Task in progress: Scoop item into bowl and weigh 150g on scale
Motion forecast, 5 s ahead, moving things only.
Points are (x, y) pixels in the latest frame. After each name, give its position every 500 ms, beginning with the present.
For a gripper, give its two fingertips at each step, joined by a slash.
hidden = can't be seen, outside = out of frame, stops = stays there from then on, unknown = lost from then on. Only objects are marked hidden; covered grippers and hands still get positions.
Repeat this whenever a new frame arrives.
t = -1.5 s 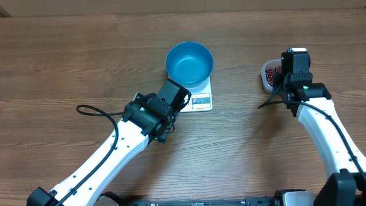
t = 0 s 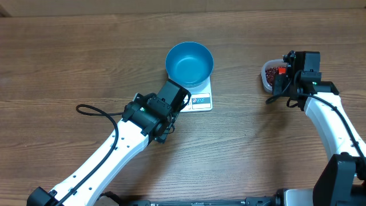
orange measuring scoop: (283, 72) hidden hidden hidden hidden hidden (288, 70) (290, 67) hidden hidden (292, 64)
robot's left gripper: (161, 129)/(173, 104) (160, 130)/(173, 105) (160, 130)/(173, 104) (160, 130)/(173, 104) (160, 130)/(173, 104) (160, 130)/(173, 104) (162, 127)/(175, 110) (169, 119)/(175, 113) (183, 110)/(183, 110) (190, 107)/(190, 107) (192, 101)/(192, 101)
robot's right gripper: (280, 83)/(280, 83) (284, 84)/(284, 84) (290, 80)/(290, 80) (294, 78)/(294, 78) (294, 80)/(294, 80) (288, 82)/(288, 82) (285, 83)/(285, 83) (288, 78)/(288, 78) (291, 76)/(291, 76) stops

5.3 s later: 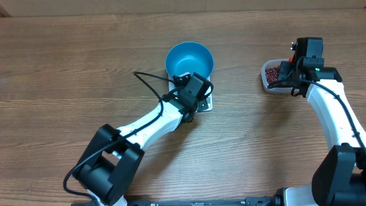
robot's left gripper: (195, 101)/(195, 101) (194, 99)/(194, 99) (194, 99)/(194, 99) (194, 99)/(194, 99) (195, 100)/(195, 100) (195, 100)/(195, 100) (194, 101)/(194, 101) (196, 101)/(199, 100) (167, 99)/(196, 95) (138, 105)/(168, 103) (138, 92)/(165, 103)

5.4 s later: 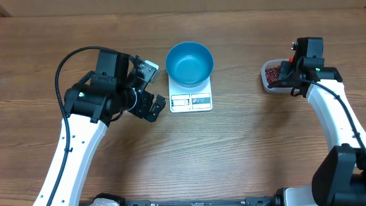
orange measuring scoop: (292, 64) (287, 69) (280, 71) (289, 69) (295, 69) (295, 71) (286, 75) (281, 77) (282, 77) (287, 76) (291, 73)
robot's left gripper: (138, 91)/(164, 105) (138, 91)/(164, 105) (143, 89)/(166, 108) (140, 88)/(163, 108) (136, 84)/(160, 104) (135, 86)/(159, 106) (135, 86)/(159, 106) (138, 80)/(164, 98) (138, 82)/(164, 100) stops
robot's right gripper: (290, 74)/(290, 74) (288, 79)/(288, 79) (279, 81)/(279, 81) (288, 79)/(288, 79) (300, 77)/(300, 77) (296, 79)/(296, 79) (286, 82)/(286, 82) (281, 82)/(281, 82) (287, 82)/(287, 82) (295, 81)/(295, 81) (300, 80)/(300, 80)

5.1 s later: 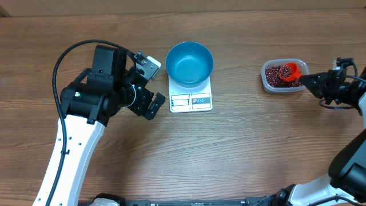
orange measuring scoop: (292, 72) (289, 68) (277, 63) (246, 64) (223, 64) (206, 62) (200, 59) (200, 57) stops
robot's right gripper: (300, 79)/(300, 79) (299, 76)/(299, 76) (288, 71)/(288, 71) (259, 71)/(259, 71) (237, 69)/(237, 69) (219, 66)/(219, 66) (212, 65)/(212, 65) (213, 63)/(213, 63) stops

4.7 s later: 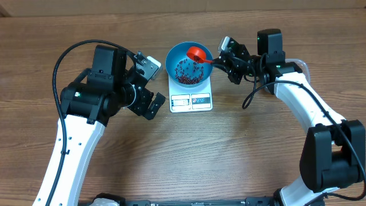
orange measuring scoop: (199, 55) (199, 55) (199, 55) (209, 48) (225, 36) (249, 33) (296, 59) (304, 66) hidden hidden (285, 76)
robot's right gripper: (213, 62)/(213, 62) (213, 62)/(213, 62) (213, 62)/(213, 62) (213, 61)/(213, 61) (214, 59)/(214, 59) (267, 40)/(267, 40) (303, 69)/(303, 69) (306, 73)/(306, 73) (300, 79)/(300, 79) (287, 81)/(287, 81) (283, 82)/(283, 82)

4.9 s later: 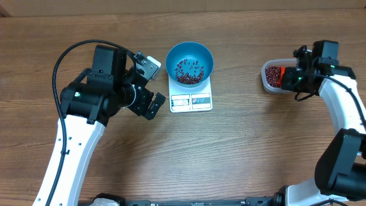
orange measuring scoop: (284, 76) (289, 75) (292, 74) (294, 72) (288, 66) (260, 63) (228, 64) (206, 65) (200, 66) (198, 68) (196, 69)
robot's right gripper: (282, 82)/(282, 82) (292, 81)/(292, 81) (299, 80)/(299, 80) (302, 79)/(302, 79) (297, 75)/(297, 75) (268, 71)/(268, 71) (240, 71)/(240, 71) (217, 73)/(217, 73) (206, 68)/(207, 68) (206, 69)/(206, 68) (206, 65)/(206, 65)

